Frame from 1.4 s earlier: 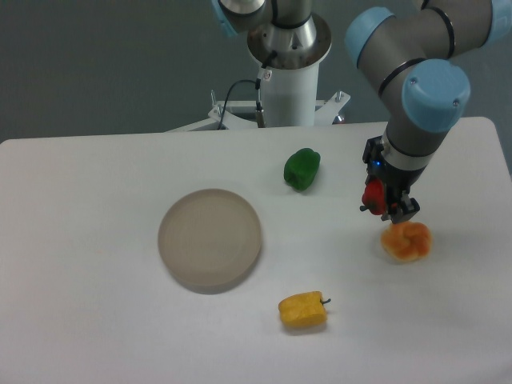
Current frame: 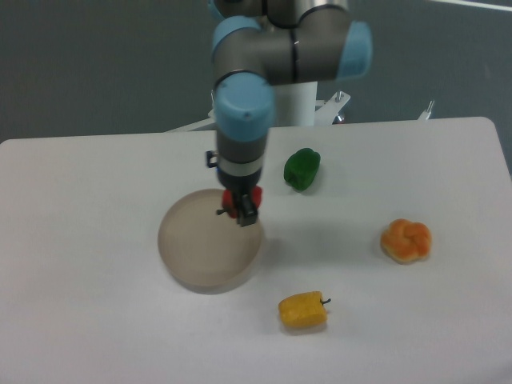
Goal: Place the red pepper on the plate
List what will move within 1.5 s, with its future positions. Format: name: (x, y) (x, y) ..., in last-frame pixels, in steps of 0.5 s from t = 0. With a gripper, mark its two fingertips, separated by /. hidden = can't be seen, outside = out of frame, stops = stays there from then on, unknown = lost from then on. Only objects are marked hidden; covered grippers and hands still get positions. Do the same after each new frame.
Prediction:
red pepper: (242, 201) (214, 226) (214, 246) (219, 247)
gripper: (240, 211)/(236, 200) (210, 234)/(207, 224) (218, 263)/(205, 227) (278, 247)/(259, 210)

